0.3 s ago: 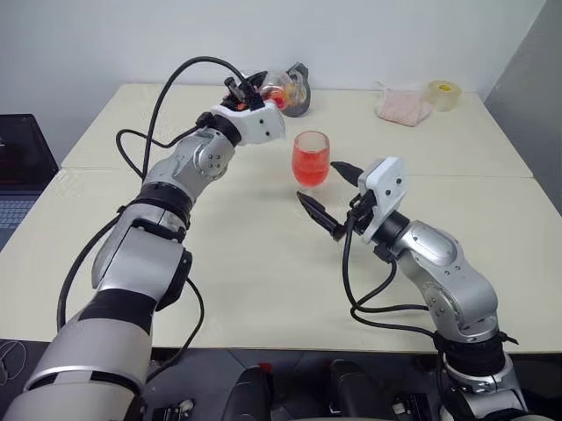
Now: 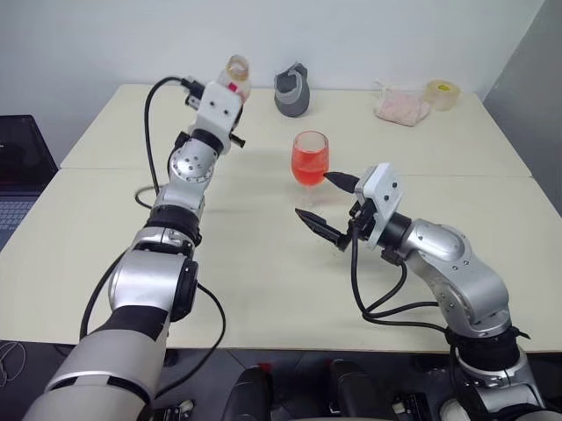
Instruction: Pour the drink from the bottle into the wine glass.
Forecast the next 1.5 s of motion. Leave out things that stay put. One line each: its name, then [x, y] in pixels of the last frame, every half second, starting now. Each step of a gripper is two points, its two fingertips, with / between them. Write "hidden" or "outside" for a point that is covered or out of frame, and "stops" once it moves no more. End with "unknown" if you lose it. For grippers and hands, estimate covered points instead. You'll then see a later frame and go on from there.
clear plastic bottle with red drink: [232, 86] [211, 171] [210, 173] [197, 175]
left gripper: [213, 86]/[246, 103] [191, 165]/[221, 167] [189, 167]/[224, 171] [168, 173]/[211, 178]
right gripper: [295, 209]/[323, 175] [284, 224]/[307, 186] [280, 225]/[303, 187] [289, 226]/[313, 192]

